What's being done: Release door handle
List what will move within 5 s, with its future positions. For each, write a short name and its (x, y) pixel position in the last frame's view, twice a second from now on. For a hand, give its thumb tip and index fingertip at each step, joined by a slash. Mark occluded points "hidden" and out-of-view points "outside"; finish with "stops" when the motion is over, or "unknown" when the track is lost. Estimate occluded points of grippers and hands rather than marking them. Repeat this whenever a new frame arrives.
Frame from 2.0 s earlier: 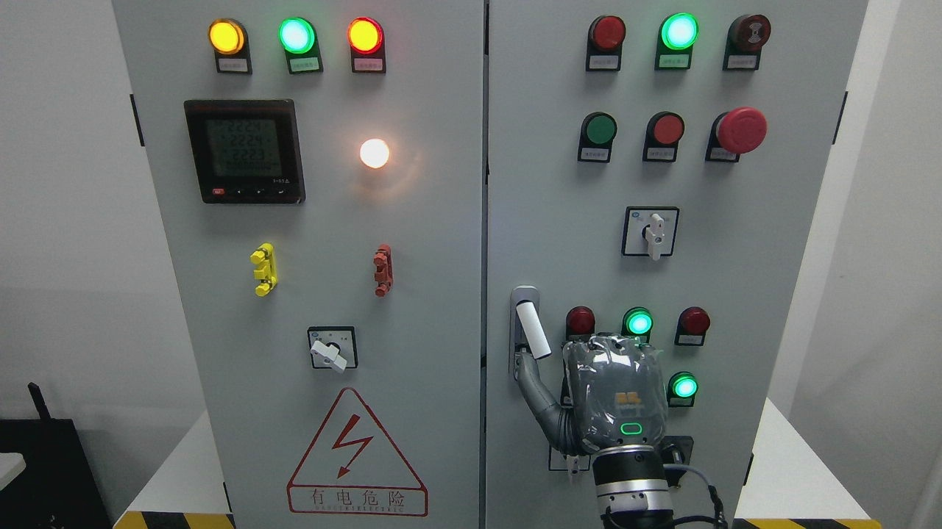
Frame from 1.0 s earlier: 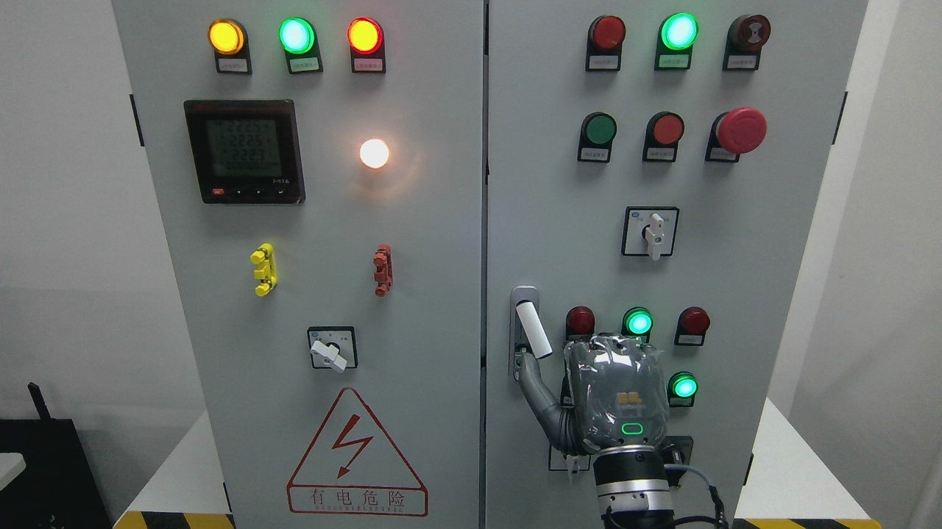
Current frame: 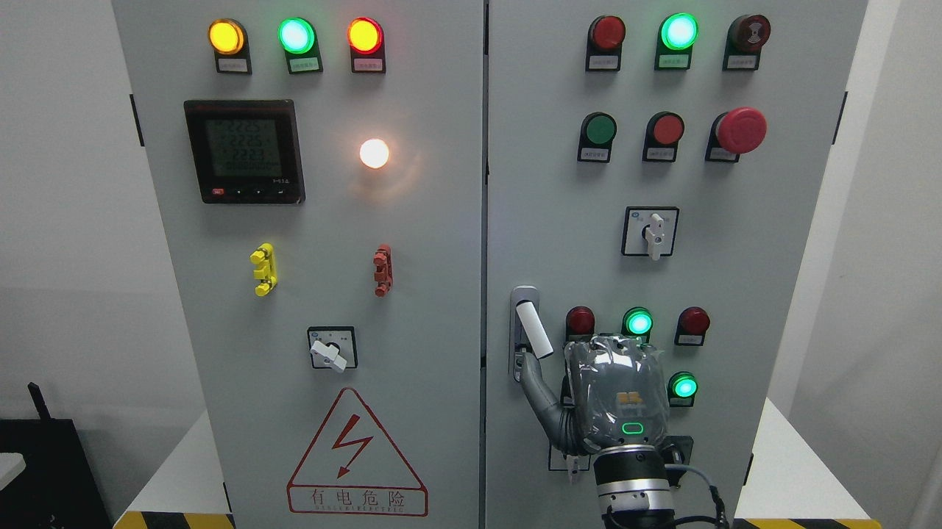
grey robot hand: (525, 353)/(577, 347) (531, 351)/(580, 345) (534, 350)/(581, 345) (536, 350)/(583, 345) (538, 350)/(585, 345) (540, 349)/(587, 345) (540, 348)/(587, 345) (542, 348)/(589, 345) (546, 348)/(592, 344) stops

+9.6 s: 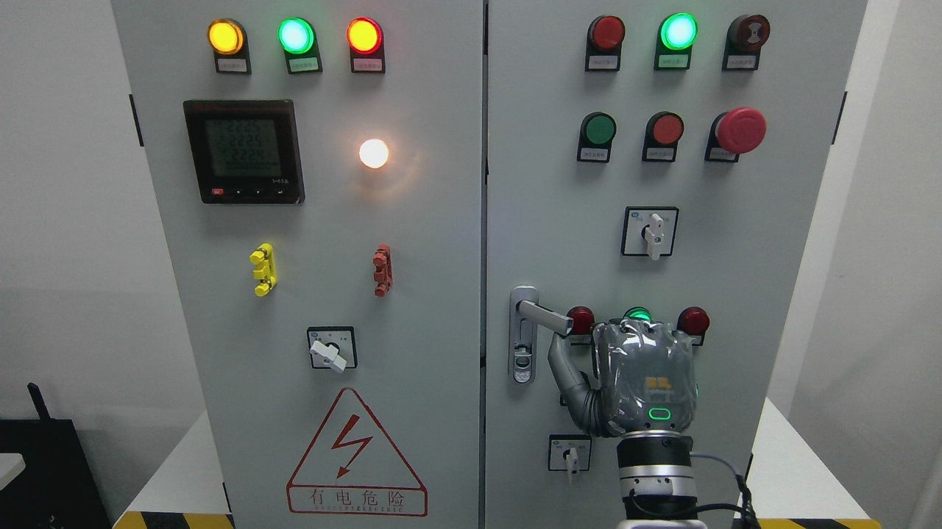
grey robot hand: (558, 334)/(603, 332) (558, 334)/(603, 333) (559, 335)/(603, 333) (558, 343)/(601, 343) (550, 366)/(591, 366) (544, 392)/(583, 387) (552, 411)/(590, 397) (582, 399)/(614, 381) (594, 374)/(626, 353) (593, 351)/(625, 326) (599, 346)/(626, 320)

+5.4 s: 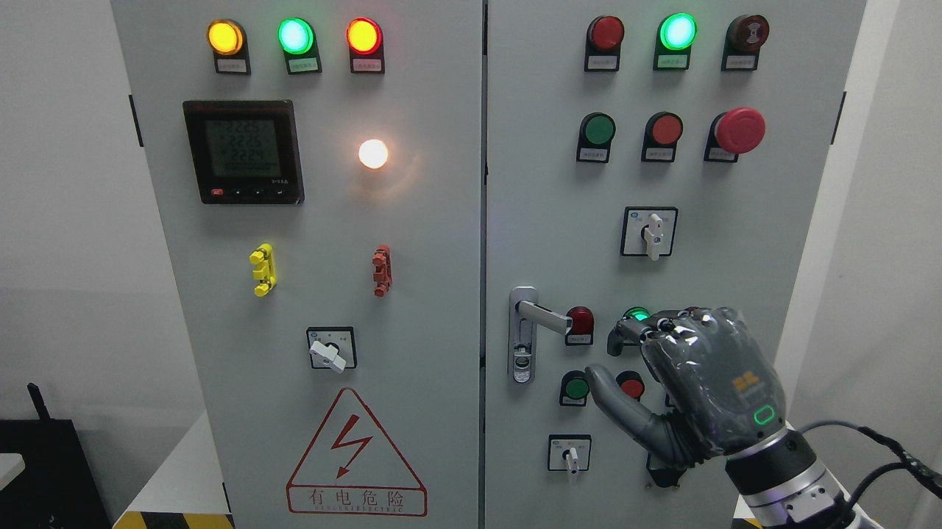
grey robot hand: (592, 367)/(612, 347) (592, 369)/(598, 328) (598, 357)/(598, 308) (597, 344)/(598, 301) (584, 335)/(588, 297) (572, 329)/(578, 294) (567, 325)/(574, 293) (564, 322)/(572, 295) stops

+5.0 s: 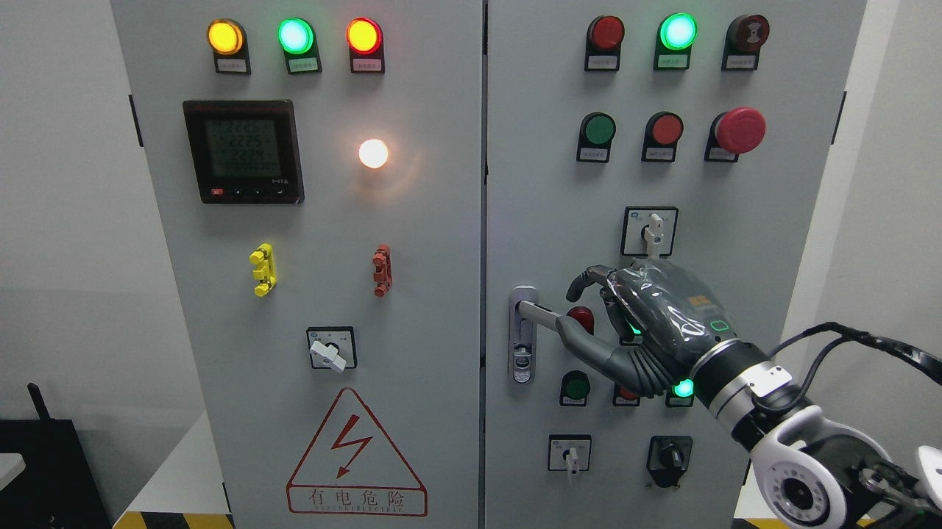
grey robot hand: (561, 320)/(571, 297) (558, 320)/(568, 301) (555, 323)/(565, 309) (551, 322)/(563, 310) (548, 323)/(561, 312) (545, 323)/(560, 313) stops

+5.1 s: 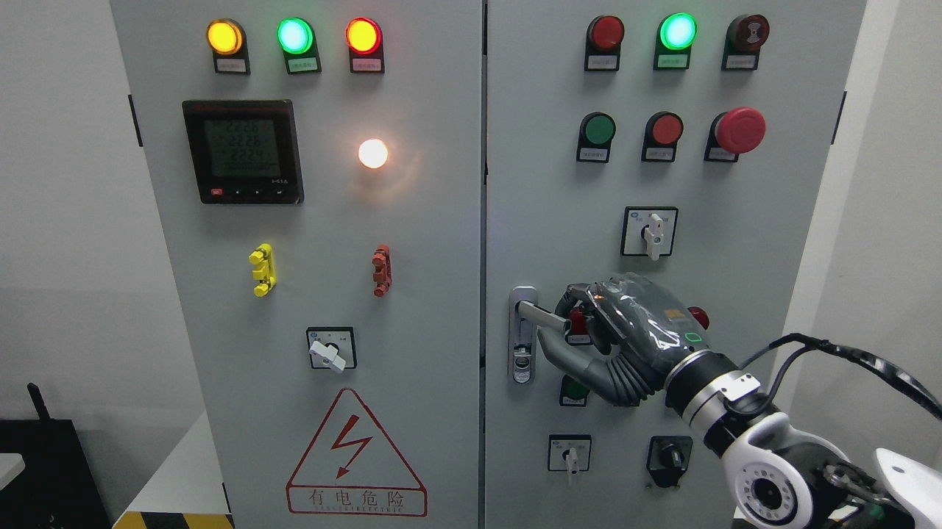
silver lever door handle: (543, 317) (543, 319) (544, 321) (545, 323) (545, 324) (546, 325) stops
grey robot hand: (540, 329)/(559, 317) (540, 329)/(559, 317) (539, 332)/(559, 321) (539, 334)/(559, 323) (539, 333)/(560, 323) (539, 332)/(561, 323) (537, 332)/(563, 328) (538, 334)/(564, 328) (539, 334)/(564, 328) (534, 322)/(561, 323) (528, 312)/(549, 315)

